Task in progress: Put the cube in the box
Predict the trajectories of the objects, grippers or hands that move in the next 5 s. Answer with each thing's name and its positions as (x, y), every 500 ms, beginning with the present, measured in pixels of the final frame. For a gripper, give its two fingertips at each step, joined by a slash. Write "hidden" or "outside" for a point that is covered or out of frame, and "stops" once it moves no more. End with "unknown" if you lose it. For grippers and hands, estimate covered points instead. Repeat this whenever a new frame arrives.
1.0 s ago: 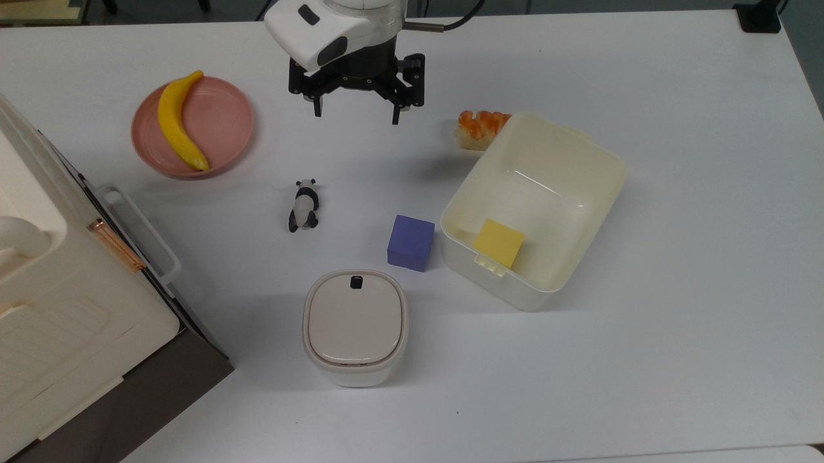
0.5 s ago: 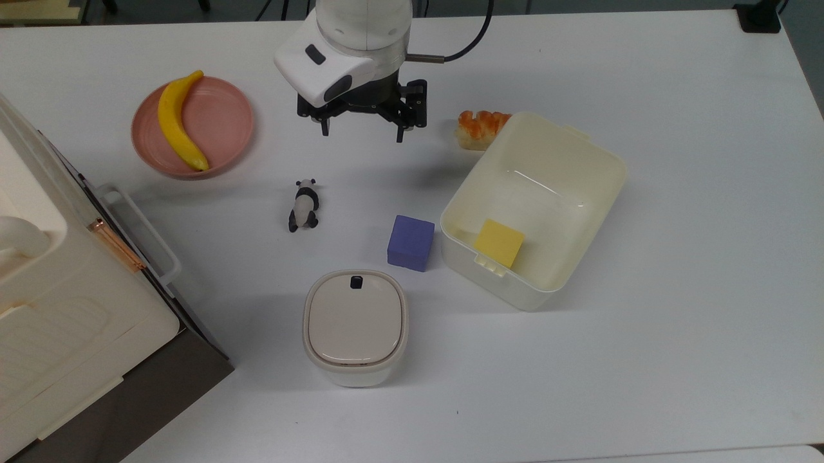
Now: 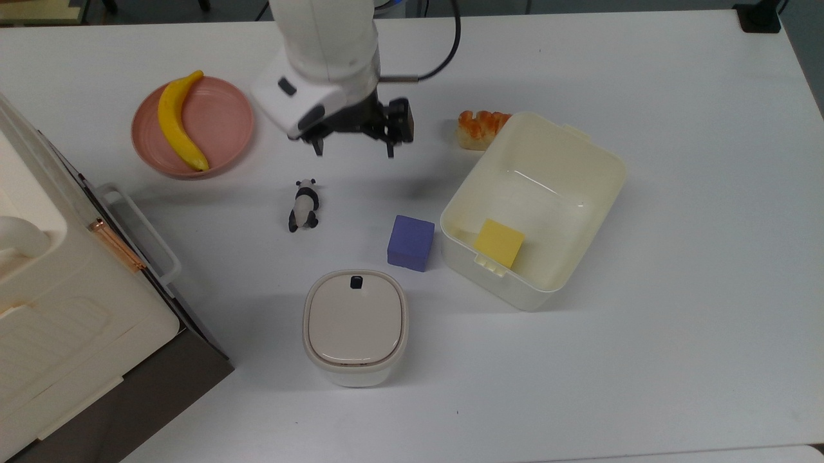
purple cube: (411, 243) (411, 243) (410, 243) (408, 243) (399, 241) (384, 227) (417, 200) (498, 180) (536, 173) (533, 199) (533, 199)
gripper: (323, 150)/(388, 151) (345, 210)/(404, 212) (365, 224)/(422, 223) (377, 239)/(432, 237) (385, 251)/(425, 250) (361, 241)/(395, 241) (392, 208)/(430, 204) (495, 183)/(537, 176) (501, 179)/(569, 167) (461, 169)/(531, 162) (363, 126)/(433, 130)

